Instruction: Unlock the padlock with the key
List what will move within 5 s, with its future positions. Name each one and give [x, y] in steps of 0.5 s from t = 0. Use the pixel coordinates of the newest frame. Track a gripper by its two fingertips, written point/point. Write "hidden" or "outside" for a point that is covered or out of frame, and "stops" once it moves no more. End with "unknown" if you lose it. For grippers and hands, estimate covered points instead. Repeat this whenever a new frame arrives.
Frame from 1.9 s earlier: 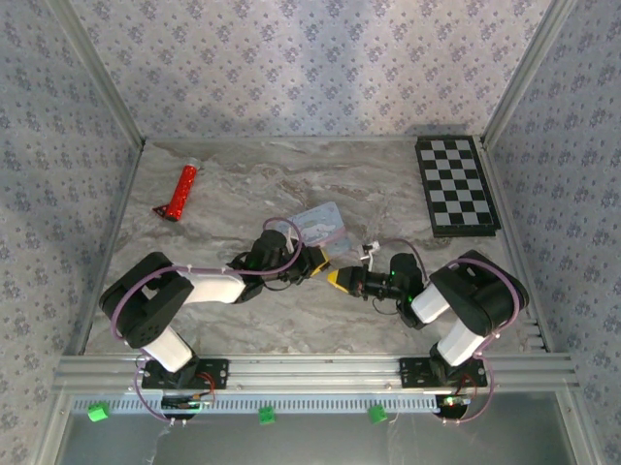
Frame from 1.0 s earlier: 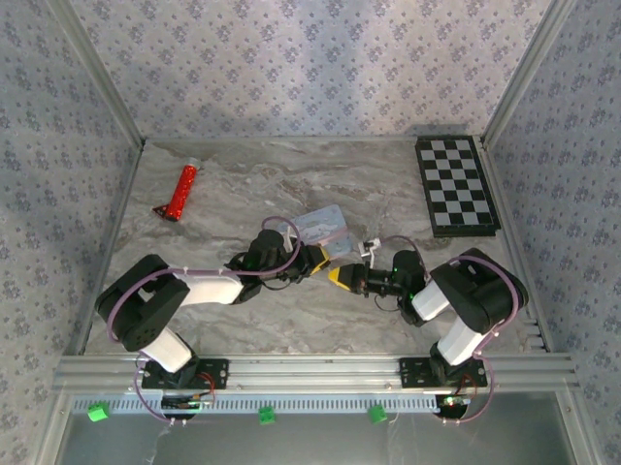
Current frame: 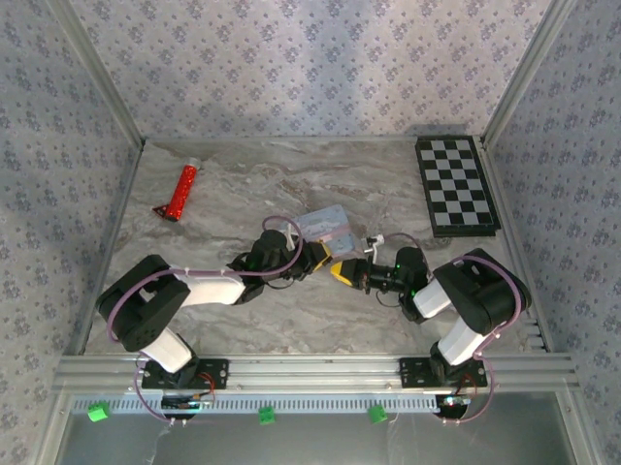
light blue cartoon tin box: [318, 236] [321, 235] [323, 234] [321, 233] [320, 232] [319, 231] [315, 231] [312, 227] [310, 224] stops
robot's left gripper: [329, 256]/[331, 254] [333, 254]/[335, 252] [333, 254]/[335, 252] [332, 251]/[334, 249] [332, 249]/[333, 247] [331, 251]/[332, 249] [328, 250]/[329, 248] [327, 247]/[328, 245] [328, 243]/[330, 240] [330, 239]/[331, 237] [331, 238]/[332, 235]
robot's right gripper: [332, 268]/[332, 268] [337, 265]/[337, 265] [339, 263]/[339, 263] [338, 260]/[338, 261] [339, 258]/[339, 258] [341, 257]/[341, 257] [339, 255]/[339, 255] [338, 253]/[338, 254] [339, 248]/[339, 248] [340, 245]/[340, 245] [341, 242]/[341, 242]

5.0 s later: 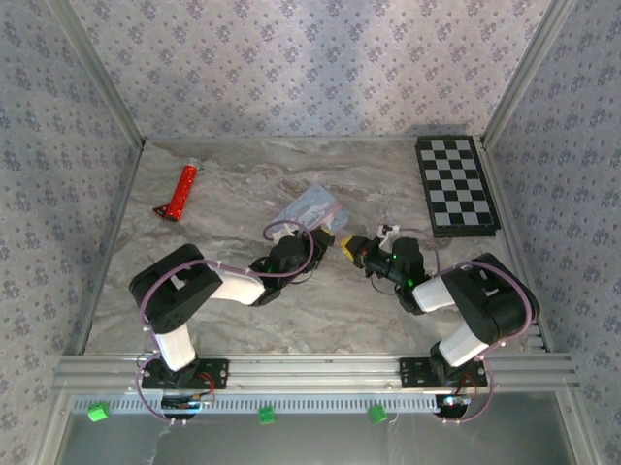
light blue cartoon tin box: [310, 221] [310, 221] [308, 221] [312, 222] [316, 224] [319, 226] [320, 227] [320, 227] [319, 228] [315, 233] [312, 239]
robot's left gripper: [331, 238]/[332, 235] [332, 239]/[333, 236] [328, 240]/[329, 237] [331, 238]/[332, 236] [333, 240]/[334, 238] [340, 245]/[341, 242] [339, 249]/[340, 246] [342, 244]/[343, 242] [338, 240]/[338, 238] [345, 246]/[346, 243] [330, 246]/[331, 244]
robot's right gripper: [341, 242]/[341, 242] [341, 242]/[341, 242] [335, 245]/[335, 245] [339, 242]/[339, 242] [342, 241]/[342, 241] [346, 234]/[346, 234] [349, 241]/[349, 241] [355, 242]/[355, 242] [340, 251]/[340, 251] [362, 246]/[362, 247] [354, 255]/[354, 255]

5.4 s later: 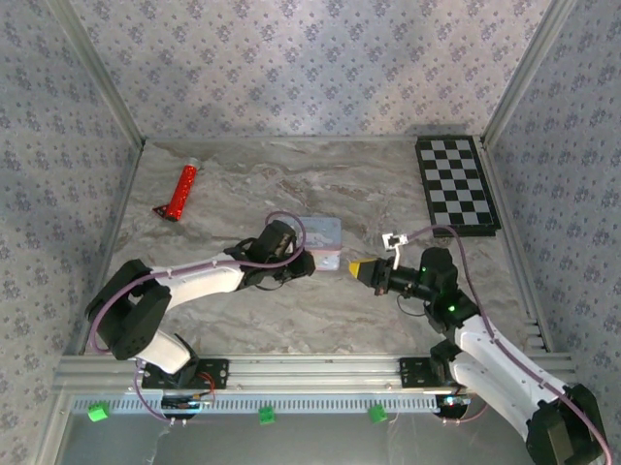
small silver key: hidden hidden hidden hidden hidden hidden [324, 248] [331, 250] stops
robot's left gripper: [310, 266]/[313, 265] [287, 274]/[302, 275] [306, 284]/[311, 292] [316, 285]/[318, 291] [320, 285]/[321, 289] [320, 283]/[320, 283] [316, 251]/[316, 251] [328, 251]/[328, 251] stops
robot's right gripper: [350, 266]/[350, 266] [338, 280]/[338, 280] [327, 286]/[327, 286] [323, 291]/[323, 290] [322, 291]/[322, 291] [323, 288]/[323, 288] [347, 258]/[355, 255] [341, 253]/[347, 251] [341, 254]/[344, 250] [337, 257]/[338, 255] [337, 257]/[338, 255]

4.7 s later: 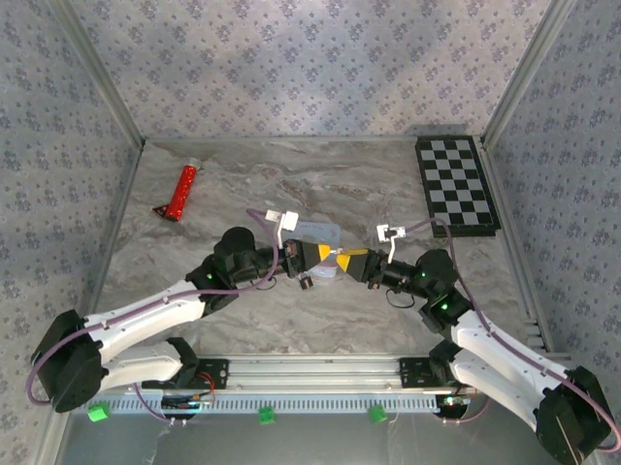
small silver key: [336, 251] [336, 252] [336, 252] [338, 252] [350, 255] [357, 262] [358, 264] [358, 264] [356, 269] [351, 280] [349, 288]
robot's left gripper: [329, 249]/[329, 249] [329, 250]/[329, 250] [329, 250]/[330, 251] [328, 251]/[329, 252] [289, 263]/[304, 263] [285, 279]/[303, 281] [297, 278]/[310, 280] [302, 274]/[311, 275] [306, 276]/[310, 277] [316, 282]/[320, 283] [324, 271]/[327, 270]
robot's right gripper: [337, 258]/[338, 256] [339, 256]/[340, 254] [339, 256]/[339, 255] [339, 256]/[339, 256] [358, 259]/[358, 259] [363, 267]/[363, 267] [365, 269]/[365, 269] [365, 269]/[365, 269] [365, 269]/[365, 269] [356, 285]/[356, 285] [352, 290]/[352, 290]

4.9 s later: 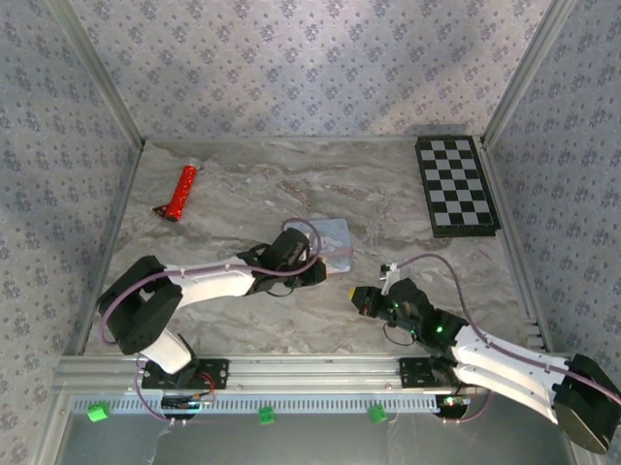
light blue cartoon tin box: [317, 247] [319, 242] [313, 236] [312, 233] stops
small silver key: [350, 290] [344, 282] [339, 268] [337, 267] [336, 264] [336, 263] stops
robot's left gripper: [321, 274]/[325, 274] [329, 267]/[331, 265] [324, 264]/[326, 262] [325, 259]/[327, 257] [326, 257]/[328, 254] [326, 256]/[328, 253] stops
robot's right gripper: [351, 292]/[351, 292] [348, 284]/[349, 285] [343, 272]/[343, 272] [340, 272]/[341, 273] [340, 268]/[340, 268] [340, 267]/[340, 267] [340, 266]/[340, 266] stops

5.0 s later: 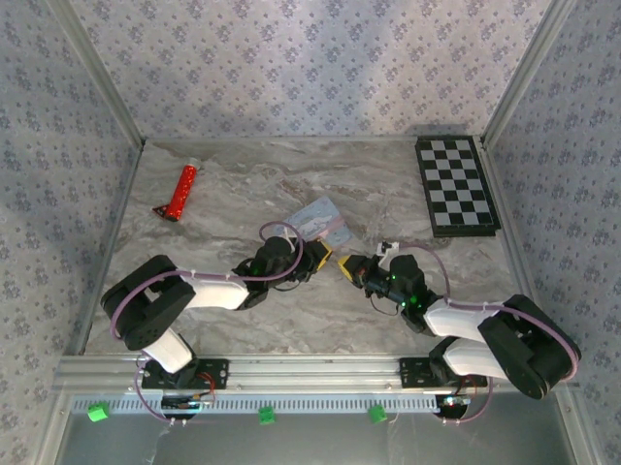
light blue cartoon tin box: [313, 231] [313, 231] [314, 231] [314, 231] [314, 231] [317, 231] [320, 230] [325, 229] [331, 229] [337, 239] [331, 245]
small silver key: [336, 258] [335, 256] [336, 254] [336, 255] [334, 255] [338, 255] [340, 253] [342, 252] hidden hidden [323, 268]
robot's left gripper: [329, 253]/[331, 250] [329, 250]/[330, 248] [330, 250]/[331, 247] [329, 249]/[331, 247] [329, 249]/[330, 246] [333, 250]/[334, 248] [334, 248]/[336, 246] [337, 248]/[339, 245] [341, 245]/[342, 243] [342, 252]/[344, 249] [324, 267]/[326, 265]
robot's right gripper: [340, 261]/[340, 262] [339, 259]/[339, 259] [341, 257]/[341, 257] [340, 258]/[340, 258] [338, 258]/[338, 259] [342, 258]/[342, 259] [344, 256]/[344, 256] [344, 255]/[344, 255] [343, 251]/[343, 251] [344, 254]/[349, 264] [340, 273]/[352, 271]

